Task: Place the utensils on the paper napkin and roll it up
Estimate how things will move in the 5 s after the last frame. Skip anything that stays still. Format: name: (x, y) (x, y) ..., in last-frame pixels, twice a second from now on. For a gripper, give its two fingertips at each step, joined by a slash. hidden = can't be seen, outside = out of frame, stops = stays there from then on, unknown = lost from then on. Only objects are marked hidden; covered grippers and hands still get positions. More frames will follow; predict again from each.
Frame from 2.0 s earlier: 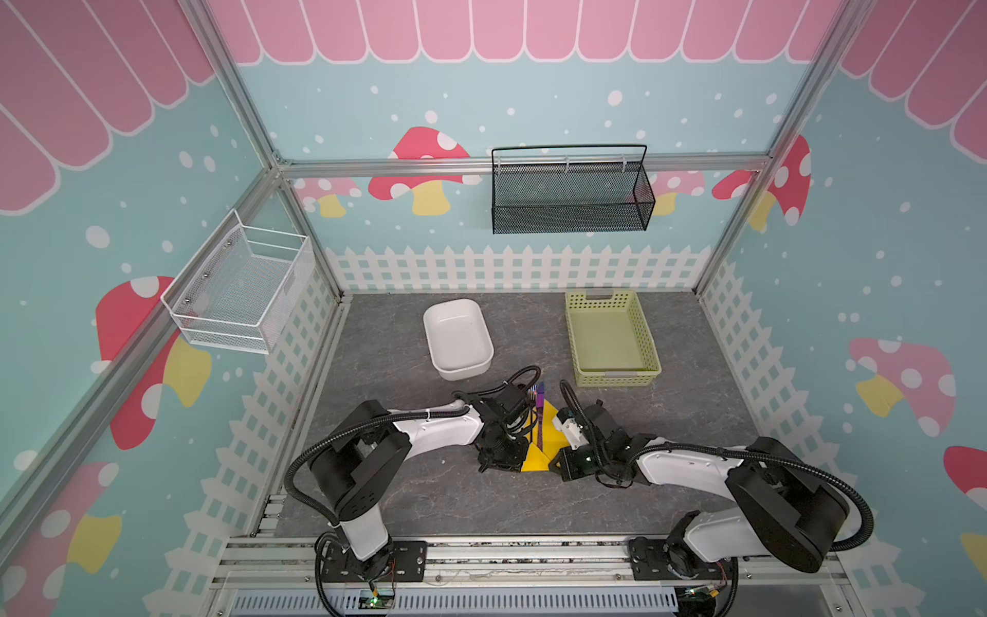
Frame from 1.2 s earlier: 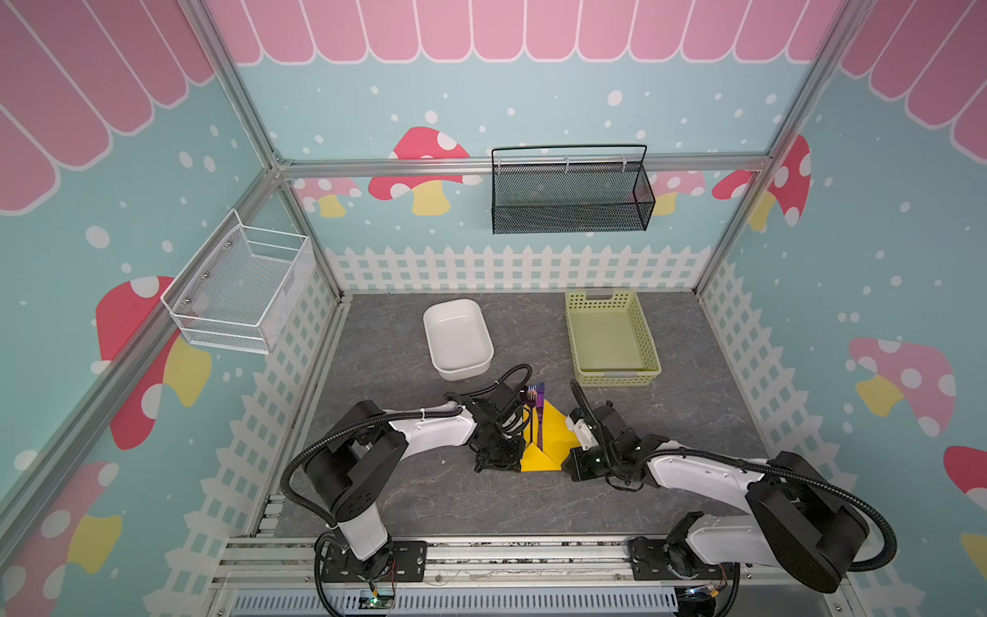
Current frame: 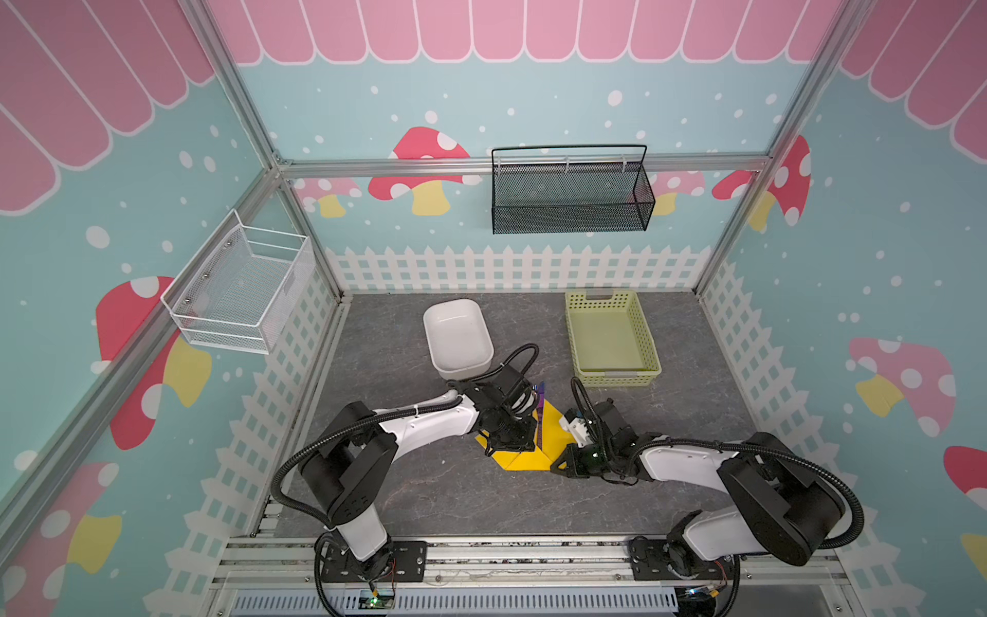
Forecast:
robot's right gripper: (550, 468)/(550, 468) (552, 467)/(554, 468) (577, 434)/(587, 439) (580, 429)/(595, 437) (566, 429)/(577, 435) (559, 443)/(569, 451) (568, 428)/(573, 431) (566, 425)/(566, 425) (551, 423)/(551, 423) (539, 423)/(539, 423) (529, 423)/(529, 423)

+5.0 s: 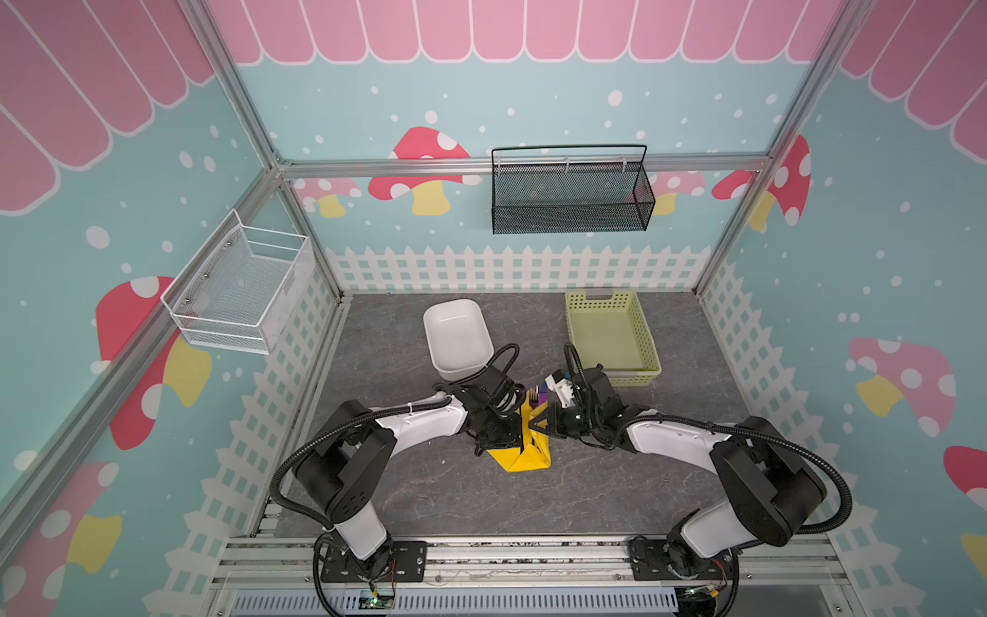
robot's left gripper: (519, 444)/(519, 444) (512, 436)/(512, 436) (519, 422)/(519, 422) (523, 423)/(523, 423) (520, 424)/(521, 424) (508, 435)/(508, 435) (508, 436)/(508, 436) (517, 446)/(520, 446) (520, 457)/(523, 457) stops

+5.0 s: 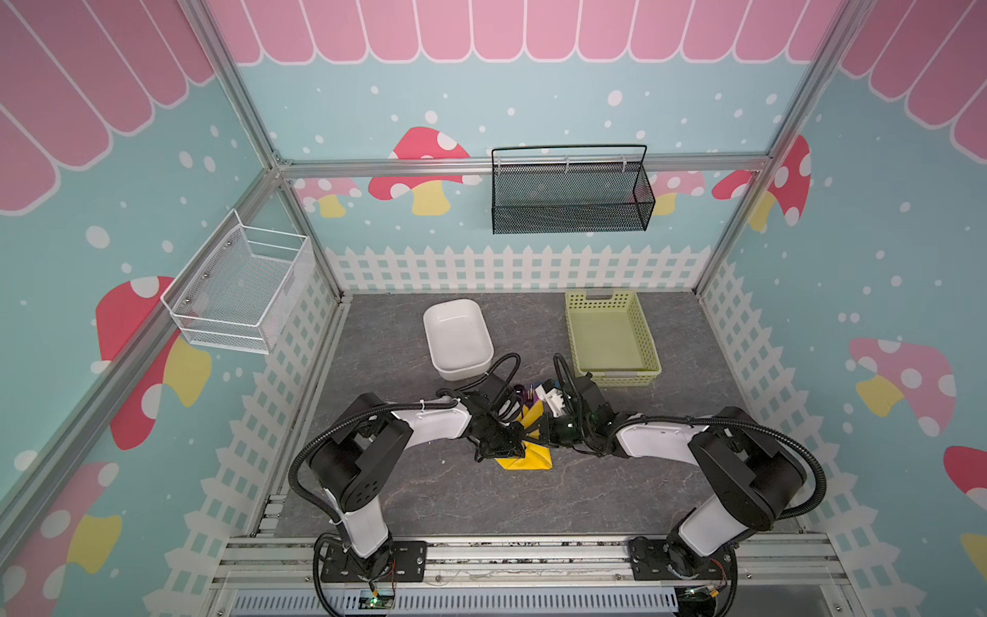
robot's left gripper: (523, 455)/(523, 455) (521, 454)/(521, 454) (513, 450)/(513, 450) (510, 460)/(510, 460) (510, 460)/(511, 460) (510, 460)/(510, 460) (498, 439)/(498, 439) stops
robot's right gripper: (521, 434)/(521, 434) (519, 438)/(519, 438) (516, 440)/(516, 440) (513, 440)/(513, 440) (510, 440)/(510, 440) (507, 441)/(510, 443) (507, 441)/(509, 443) (507, 444)/(508, 444) (508, 443)/(509, 444) (513, 432)/(514, 433) (528, 461)/(529, 461)

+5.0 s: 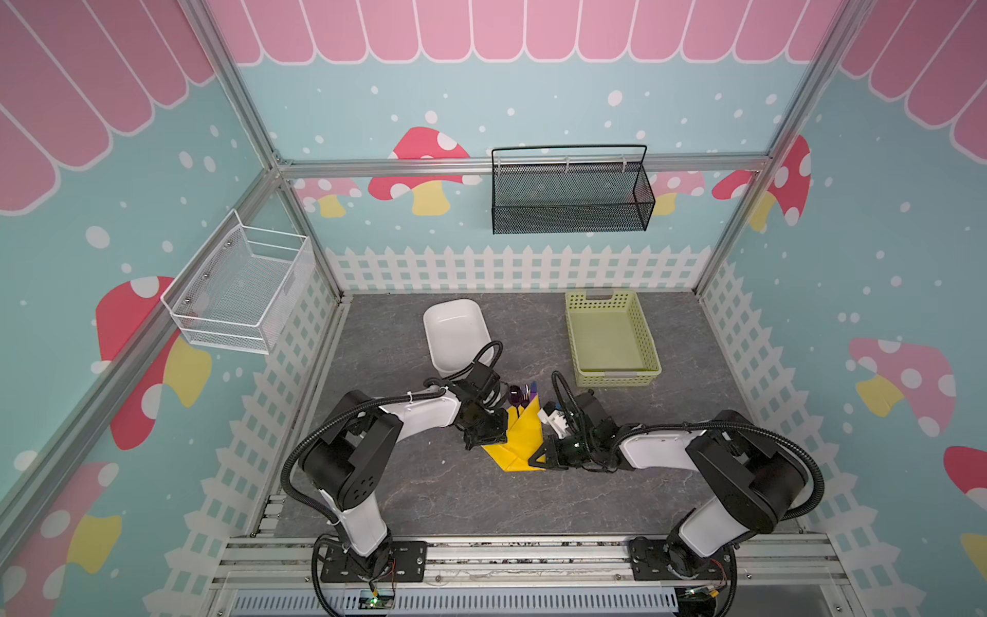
robot's right gripper: (528, 461)/(529, 461) (528, 462)/(528, 462) (528, 461)/(528, 462) (527, 460)/(528, 460) (537, 468)/(537, 468) (536, 468)/(537, 468) (535, 460)/(536, 460) (539, 467)/(539, 467) (539, 467)/(539, 467) (541, 461)/(541, 461) (530, 418)/(530, 418)

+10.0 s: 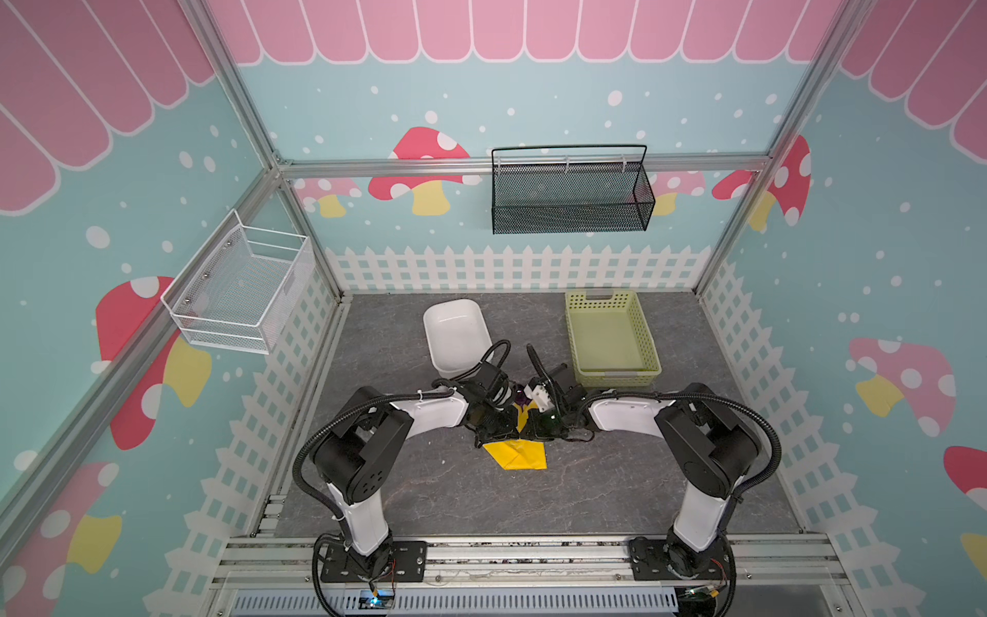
robot's left gripper: (518, 437)/(518, 437) (517, 437)/(517, 437) (517, 437)/(517, 437) (515, 440)/(515, 440) (523, 450)/(523, 450) (522, 456)/(522, 456) (522, 456)/(522, 456) (522, 456)/(522, 456) (522, 456)/(522, 456) (518, 455)/(518, 454) (484, 436)/(490, 433)

